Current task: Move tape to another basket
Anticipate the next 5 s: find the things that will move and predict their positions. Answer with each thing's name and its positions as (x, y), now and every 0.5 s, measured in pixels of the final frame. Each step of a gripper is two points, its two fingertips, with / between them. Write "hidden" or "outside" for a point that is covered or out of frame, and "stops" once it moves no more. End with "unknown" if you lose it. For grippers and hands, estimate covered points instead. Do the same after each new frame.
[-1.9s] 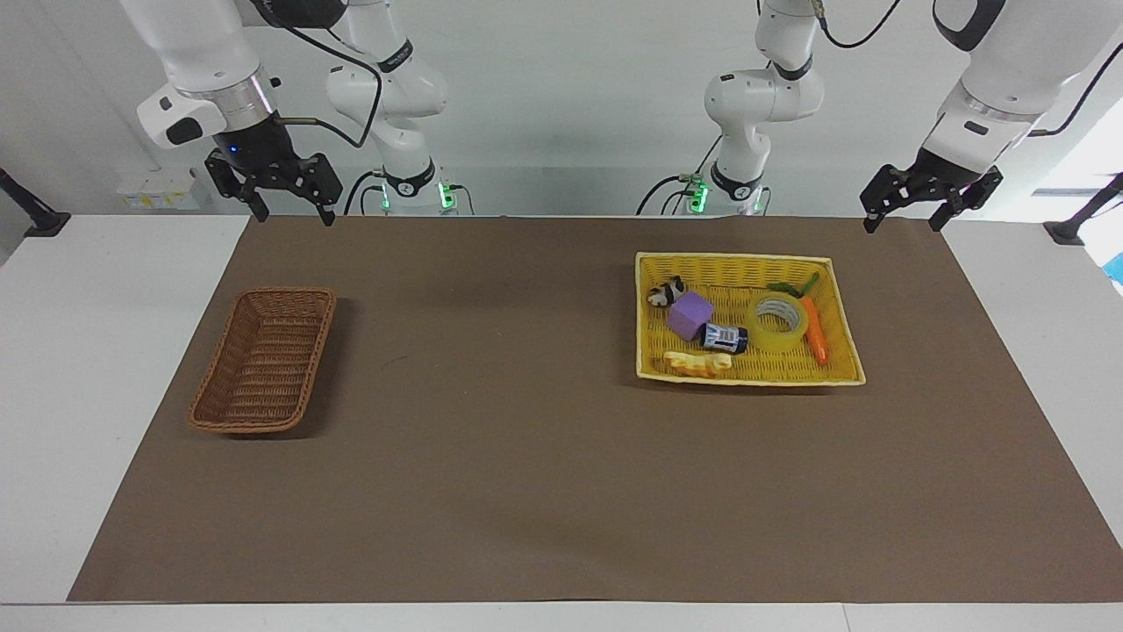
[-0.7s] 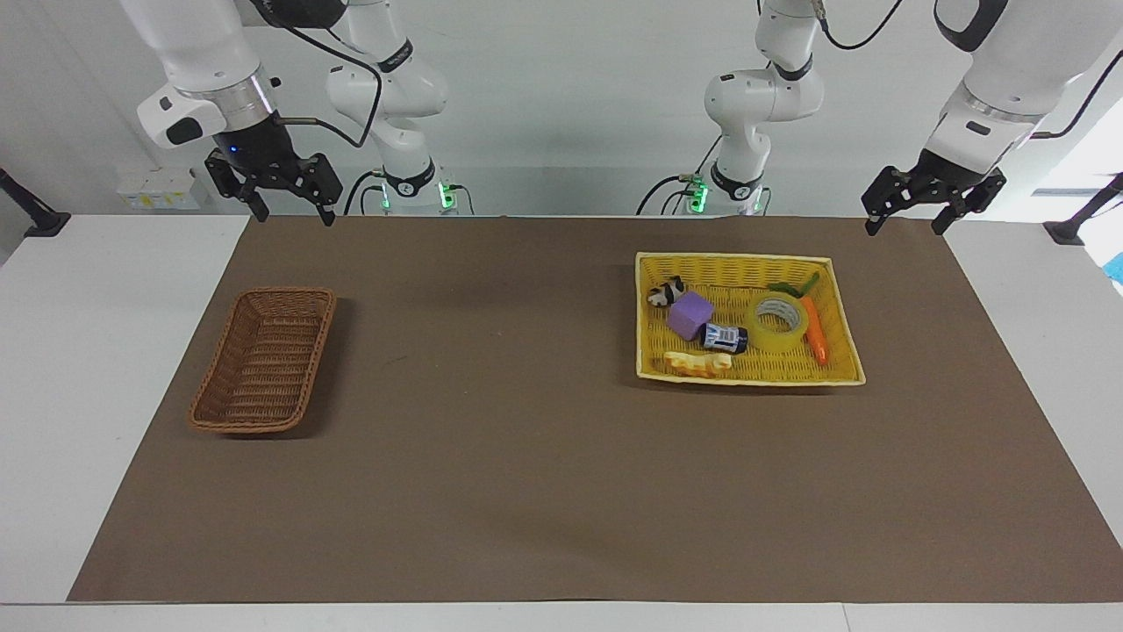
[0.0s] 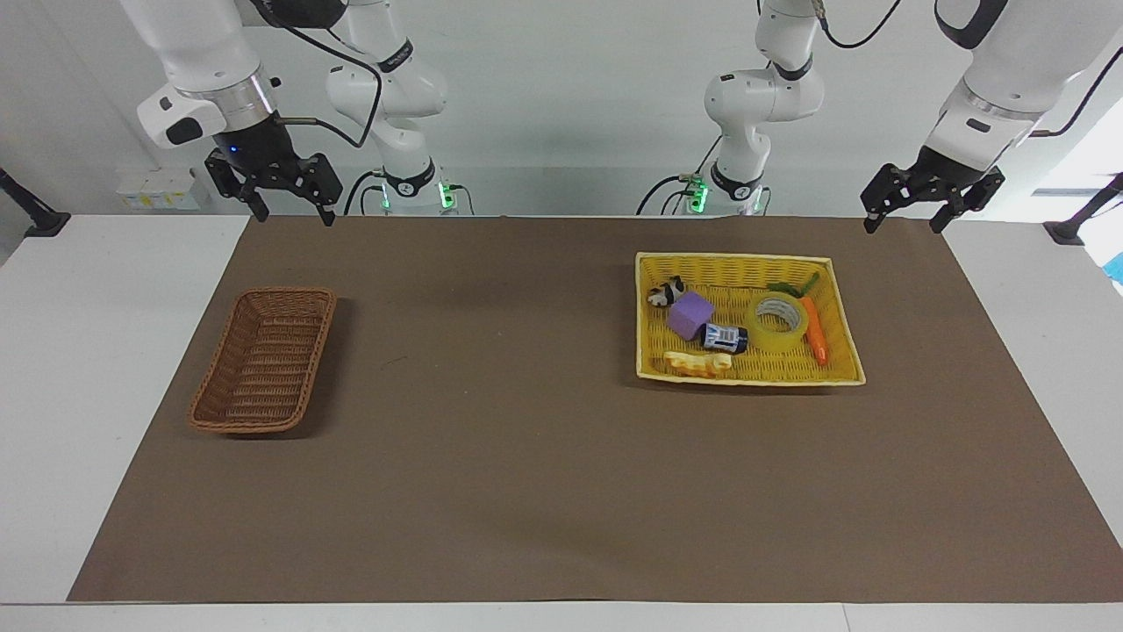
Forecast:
yellow tape roll: (777, 321) (777, 321) (777, 321) (777, 321) (777, 321) (773, 324) (763, 317) (778, 307) (798, 294) (745, 274) (683, 261)
robot's left gripper: (872, 228)/(934, 227) (874, 229)/(935, 228) (852, 234)/(910, 233) (830, 256)/(881, 251) (801, 291)/(849, 290) (771, 316)/(806, 319) (771, 326)/(785, 328) (795, 315)/(801, 316) (816, 298)/(823, 299) (775, 284)/(782, 286) (704, 268)/(710, 270)
robot's right gripper: (266, 217)/(328, 221) (266, 217)/(328, 221) (266, 217)/(328, 221) (266, 217)/(328, 221) (266, 217)/(328, 221) (266, 217)/(328, 221) (266, 217)/(328, 221) (266, 217)/(328, 221) (260, 216)/(321, 221) (283, 219)/(343, 219) (364, 247)/(416, 234)

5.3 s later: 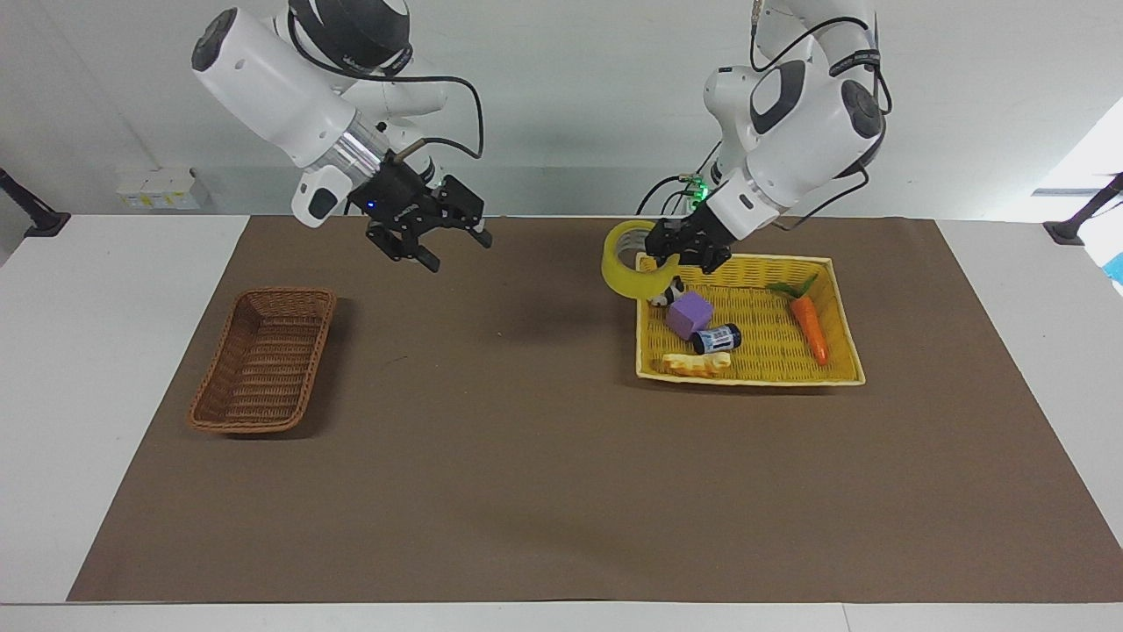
yellow tape roll: (639, 260) (590, 259) (570, 261) (558, 260) (552, 261) (533, 266) (467, 277) (346, 287) (286, 321) (269, 340) (266, 349)
robot's left gripper: (658, 270)/(664, 272) (602, 265)/(608, 267) (585, 270)/(590, 271) (573, 268)/(578, 269) (565, 265)/(578, 268) (560, 222)/(598, 237) (607, 236)/(643, 243) (711, 277)/(748, 277) (827, 283)/(870, 285) (865, 261)/(926, 263) (863, 239)/(926, 240)
robot's right gripper: (437, 264)/(484, 242) (505, 277)/(546, 252) (508, 272)/(546, 242) (514, 267)/(548, 239) (519, 262)/(542, 245) (503, 267)/(525, 251) (435, 282)/(456, 270) (314, 283)/(333, 276) (256, 315)/(271, 312) (240, 343)/(254, 339) (242, 347)/(256, 343)

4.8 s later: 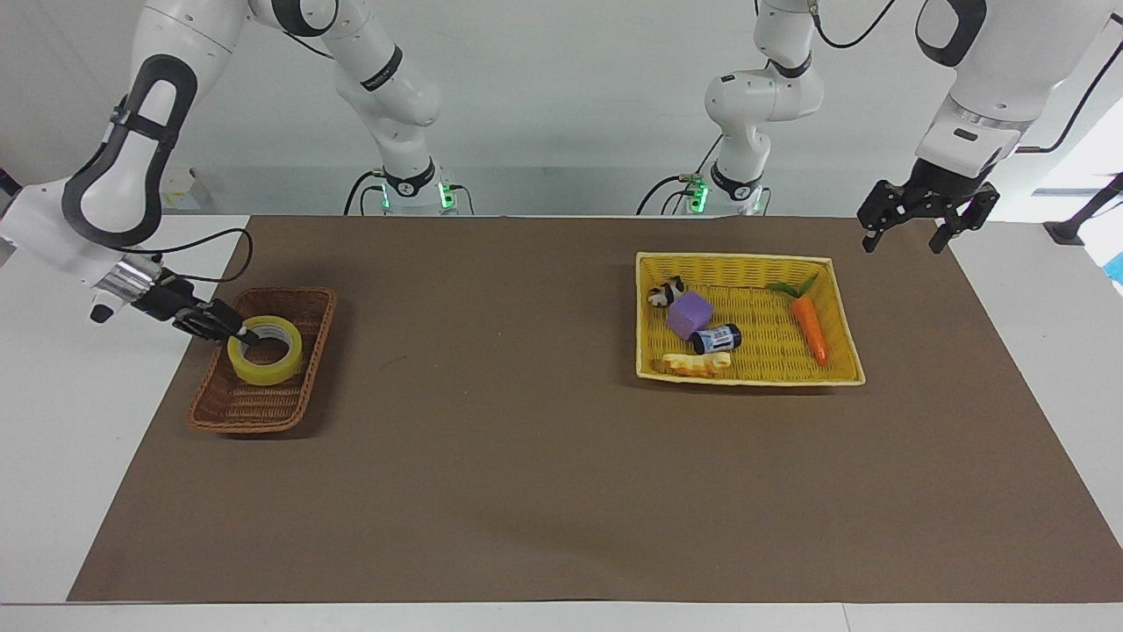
robot's left gripper: (870, 247)/(933, 248) (852, 227)/(916, 231) (856, 219)/(919, 221) stops
robot's right gripper: (241, 346)/(255, 342) (249, 351)/(261, 348) (223, 353)/(251, 345) (191, 343)/(242, 340) (239, 308)/(294, 315) (278, 251)/(333, 262) (253, 189)/(310, 200) (290, 199)/(349, 207) (265, 198)/(323, 204) (252, 199)/(311, 203) (263, 200)/(324, 201)

